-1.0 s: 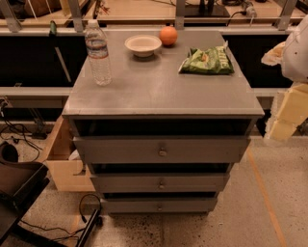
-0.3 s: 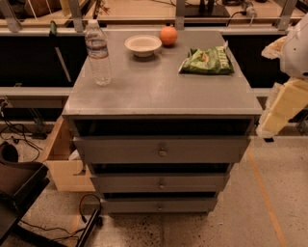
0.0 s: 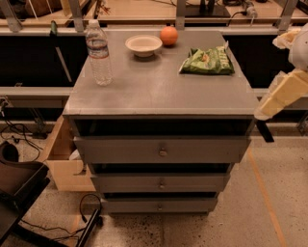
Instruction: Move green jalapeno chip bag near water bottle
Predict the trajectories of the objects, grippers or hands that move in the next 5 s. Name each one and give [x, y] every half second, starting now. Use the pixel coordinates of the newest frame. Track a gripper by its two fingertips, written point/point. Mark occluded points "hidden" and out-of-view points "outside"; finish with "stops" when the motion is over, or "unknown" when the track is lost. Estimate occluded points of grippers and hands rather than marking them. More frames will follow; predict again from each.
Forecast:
green jalapeno chip bag: [207, 61] [207, 61] [207, 61] [207, 61] [207, 61] [207, 61] [207, 61] [207, 61] [204, 58] [203, 56] [200, 55]
robot gripper: [258, 116]/[274, 42] [252, 92]/[285, 32] [245, 80]/[284, 25] [238, 73]/[278, 22] [226, 66]/[263, 19] [214, 65]/[247, 25] [203, 69]/[233, 34] [199, 70]/[224, 42] [199, 67]/[215, 48] [201, 65]/[212, 51] [202, 62]/[210, 52]

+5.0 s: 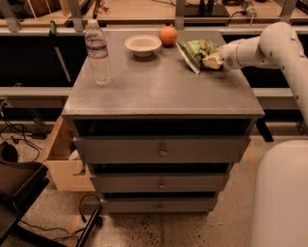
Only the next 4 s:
green jalapeno chip bag: [200, 55] [199, 47] [196, 37] [181, 42] [159, 55] [141, 62] [123, 69] [121, 69] [121, 86]
robot gripper: [202, 62]/[210, 52] [203, 53]/[211, 43] [204, 44]/[212, 32] [190, 48]/[199, 34] [171, 59]/[179, 43] [153, 66]/[160, 50] [134, 73]/[141, 56] [132, 73]/[139, 56] [128, 80]/[131, 56]

